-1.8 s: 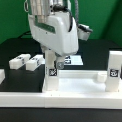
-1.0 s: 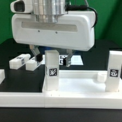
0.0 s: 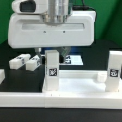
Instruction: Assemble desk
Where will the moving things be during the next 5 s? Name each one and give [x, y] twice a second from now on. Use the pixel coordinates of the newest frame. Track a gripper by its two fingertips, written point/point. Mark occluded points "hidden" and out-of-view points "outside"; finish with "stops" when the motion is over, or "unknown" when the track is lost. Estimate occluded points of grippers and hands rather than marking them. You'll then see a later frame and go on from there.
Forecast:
white desk top: [82, 85] [82, 85] [82, 85] [82, 85] [82, 85] [82, 85] [82, 85] [82, 85] [82, 85] [79, 85] [81, 85]
white desk leg: [114, 72] [113, 72] [113, 72] [114, 72] [114, 72] [114, 72] [114, 72] [114, 72] [114, 72] [111, 73] [112, 73]
gripper: [44, 63]/[59, 62] [46, 63]/[57, 63] [46, 63]/[57, 63] [47, 62]/[56, 64] [49, 61]/[54, 65] [45, 60]/[61, 66] [41, 61]/[64, 65] [38, 63]/[65, 64] [38, 65]/[63, 63] [46, 64]/[57, 63] [45, 64]/[57, 64]

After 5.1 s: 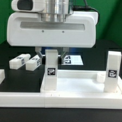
gripper: [45, 64]/[57, 64] [44, 62]/[55, 64] [43, 62]/[53, 65] [45, 51]/[64, 56] [57, 48]/[76, 52] [62, 48]/[77, 52] [67, 50]/[76, 54] [72, 53]/[75, 59] [69, 60]/[72, 67] [67, 68]/[70, 78] [67, 72]/[69, 78]

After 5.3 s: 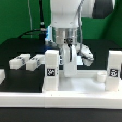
white desk top: [82, 85] [81, 83] [74, 78] [72, 76] [73, 75] [75, 75] [74, 74] [73, 74] [69, 74] [63, 76] [59, 77]
white desk leg: [52, 71] [52, 71] [52, 68] [63, 68] [76, 68] [90, 67] [96, 63] [99, 61] [97, 59] [92, 57] [85, 56]
white desk leg: [114, 72] [113, 71] [107, 65] [103, 60] [100, 56] [96, 53] [86, 50] hidden hidden hidden [39, 53]
gripper: [67, 74]/[68, 75] [65, 72]/[65, 73] [56, 67]/[56, 68] [54, 68]/[55, 69] [50, 70]/[52, 71] [50, 71]/[52, 72] [53, 76]/[55, 76] [53, 79]/[55, 78] [60, 82]/[61, 81] [62, 84]/[63, 83] [67, 86]/[67, 84]

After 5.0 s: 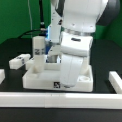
white desk top: [59, 77] [67, 80] [76, 82] [77, 82] stops
white desk leg: [85, 56] hidden hidden hidden [101, 59] stops
white desk leg: [39, 53] [40, 57] [50, 57] [52, 58] stops
gripper: [67, 86]/[67, 84] [79, 89]/[79, 88] [90, 93]/[89, 92] [89, 92]/[88, 87] [87, 77]/[85, 67] [69, 65]/[70, 57] [51, 64]/[62, 55] [37, 61]/[57, 55] [6, 60]/[30, 56] [8, 60]/[31, 60] [2, 59]/[20, 60]

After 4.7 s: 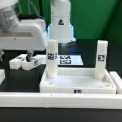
white desk leg: [34, 62] [34, 62] [34, 62] [34, 62] [34, 62] [34, 62] [34, 62] [34, 62] [34, 62] [31, 60] [28, 58]
white desk leg: [19, 61] [19, 61] [19, 61] [19, 61] [20, 61] [20, 61] [21, 61] [22, 60] [23, 60] stops
gripper: [6, 60]/[26, 61] [2, 60]/[20, 61] [8, 59]/[22, 61] [10, 59]/[24, 60] [13, 60]/[27, 61] [16, 65]/[29, 66] [21, 66]/[35, 68] [25, 67]/[31, 68] [23, 67]/[29, 68] [18, 62]/[24, 63] [18, 56]/[25, 57]

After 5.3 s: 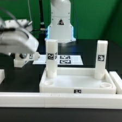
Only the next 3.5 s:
white desk leg: [27, 56] [28, 47] [25, 54] [22, 58] [36, 53] [48, 53] [61, 53] [73, 53]
gripper: [16, 58]/[23, 58] [17, 43]/[25, 43] [14, 46]/[23, 45] [14, 42]/[24, 42] [33, 33]/[44, 32] [40, 32]/[51, 31] [62, 32]/[73, 31] [68, 33]/[80, 32]

